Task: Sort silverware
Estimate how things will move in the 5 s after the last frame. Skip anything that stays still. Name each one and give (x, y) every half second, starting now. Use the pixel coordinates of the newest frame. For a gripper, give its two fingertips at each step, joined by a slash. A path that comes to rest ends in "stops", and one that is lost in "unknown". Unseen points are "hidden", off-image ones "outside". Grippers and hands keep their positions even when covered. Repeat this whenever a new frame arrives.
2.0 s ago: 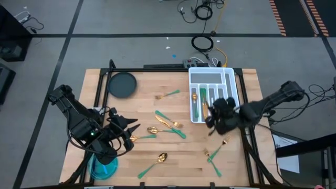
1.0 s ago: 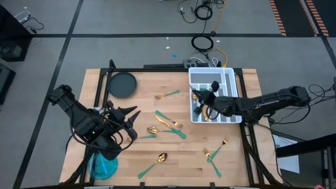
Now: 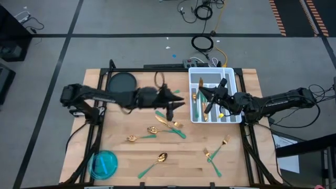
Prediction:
gold knife with green handle: (200, 88) (200, 89) (200, 90) (199, 90) (199, 91) (199, 91) (199, 90) (199, 88) (200, 90) (205, 102) (207, 106)
robot's left gripper: (185, 100)/(186, 104) (191, 90)/(190, 93) (196, 92)/(195, 95) (200, 92)/(199, 95) (200, 91)/(199, 95) (200, 94)/(200, 94) (201, 88)/(201, 88) (200, 84)/(200, 84) (197, 86)/(197, 86) (201, 100)/(201, 100) (211, 104)/(211, 104)
robot's right gripper: (199, 87)/(199, 87) (200, 88)/(200, 88) (199, 89)/(199, 89) (199, 89)/(199, 89) (199, 90)/(199, 90) (198, 91)/(198, 91) (201, 86)/(202, 85) (207, 83)/(209, 79) (214, 85)/(216, 80) stops

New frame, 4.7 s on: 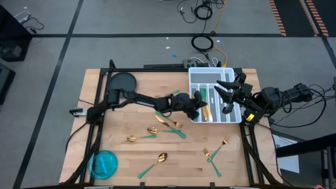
robot's left gripper: (208, 104)/(208, 104) (210, 105)/(210, 105) (205, 107)/(205, 107) (203, 103)/(203, 103) (203, 104)/(203, 104) (203, 103)/(203, 103) (204, 104)/(203, 104) (204, 105)/(204, 105) (205, 106)/(205, 106) (204, 107)/(204, 107) (203, 106)/(202, 107)
robot's right gripper: (215, 86)/(217, 81) (214, 88)/(216, 83) (213, 88)/(215, 84) (213, 89)/(215, 85) (213, 91)/(214, 87) (212, 94)/(213, 90) (211, 97)/(212, 92) (211, 98)/(211, 94) (211, 99)/(211, 93) (211, 101)/(211, 94) (209, 104)/(210, 95)

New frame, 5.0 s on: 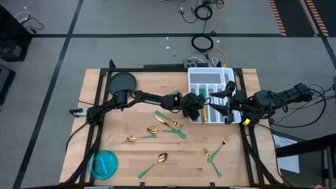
gold fork with green handle: (167, 94) hidden hidden hidden hidden (167, 94) (167, 94) (167, 94) (167, 94) (172, 90) (187, 79)
robot's left gripper: (203, 106)/(202, 107) (202, 101)/(201, 102) (204, 101)/(202, 102) (204, 85)/(204, 87) (186, 98)/(186, 100) (168, 87)/(169, 88) (167, 89)/(167, 91) (165, 96)/(166, 97) (165, 97)/(165, 97) (171, 91)/(171, 91) (188, 80)/(188, 80)
robot's right gripper: (209, 104)/(210, 95) (209, 104)/(210, 94) (210, 104)/(210, 94) (212, 102)/(212, 93) (211, 104)/(211, 96) (209, 108)/(210, 101) (209, 107)/(211, 100) (209, 107)/(211, 100) (209, 106)/(210, 100) (211, 102)/(213, 96) (218, 96)/(219, 90)

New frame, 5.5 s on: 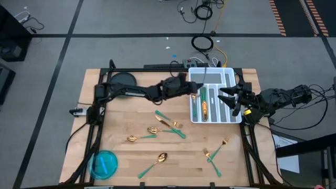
gold fork with green handle: (204, 82) (210, 87) (214, 90) (215, 93) (214, 96) (213, 100) (214, 109) (217, 117) (217, 120) stops
robot's left gripper: (204, 84)/(204, 84) (212, 91)/(212, 91) (212, 90)/(212, 90) (217, 94)/(217, 94) (214, 98)/(214, 98) (214, 100)/(214, 100) (216, 102)/(218, 102) (222, 96)/(223, 96) (225, 70)/(225, 71) (201, 61)/(200, 62) (147, 36)/(147, 39)
robot's right gripper: (218, 96)/(220, 89) (218, 96)/(220, 89) (218, 96)/(220, 89) (218, 96)/(220, 89) (218, 96)/(220, 89) (218, 96)/(220, 89) (218, 96)/(220, 89) (218, 98)/(220, 92) (221, 112)/(224, 105) (209, 116)/(210, 109) (200, 118)/(200, 111)

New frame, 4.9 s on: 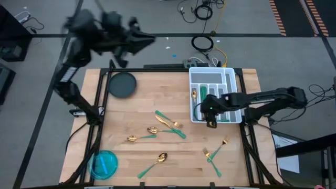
gold fork with green handle: (217, 120) (217, 120) (217, 120) (216, 114) (215, 107) (213, 103) (213, 107) (213, 104) (213, 101) (214, 102) (215, 104)
robot's left gripper: (156, 38)/(155, 41) (140, 38)/(140, 41) (141, 37)/(141, 39) (141, 36)/(141, 38) (140, 33)/(140, 35) (142, 27)/(142, 30) (147, 27)/(146, 30) (145, 24)/(144, 27) (145, 26)/(145, 29) (149, 33)/(148, 36) (151, 47)/(150, 50)
robot's right gripper: (202, 118)/(203, 111) (202, 119)/(202, 112) (203, 122)/(202, 117) (203, 119)/(203, 119) (200, 105)/(200, 105) (207, 91)/(207, 91) (210, 96)/(210, 96) (208, 91)/(208, 91) (210, 91)/(210, 91) (209, 89)/(209, 89) (210, 92)/(210, 92)

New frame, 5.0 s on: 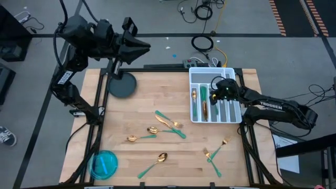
gold fork with green handle: (215, 104) (218, 93) (220, 85) (217, 83) (211, 84) (209, 84) (215, 84) (213, 86) stops
robot's left gripper: (151, 47)/(150, 50) (172, 67)/(172, 70) (186, 70)/(186, 72) (203, 80)/(202, 81) (210, 81)/(210, 83) (211, 84)/(211, 86) (211, 84)/(211, 86) (208, 88)/(207, 90) (209, 85)/(208, 87) (209, 79)/(209, 81) (210, 82)/(209, 83)
robot's right gripper: (210, 92)/(210, 92) (211, 84)/(211, 84) (215, 74)/(215, 74) (211, 75)/(211, 75) (207, 74)/(207, 74) (204, 75)/(204, 75) (211, 75)/(211, 75) stops

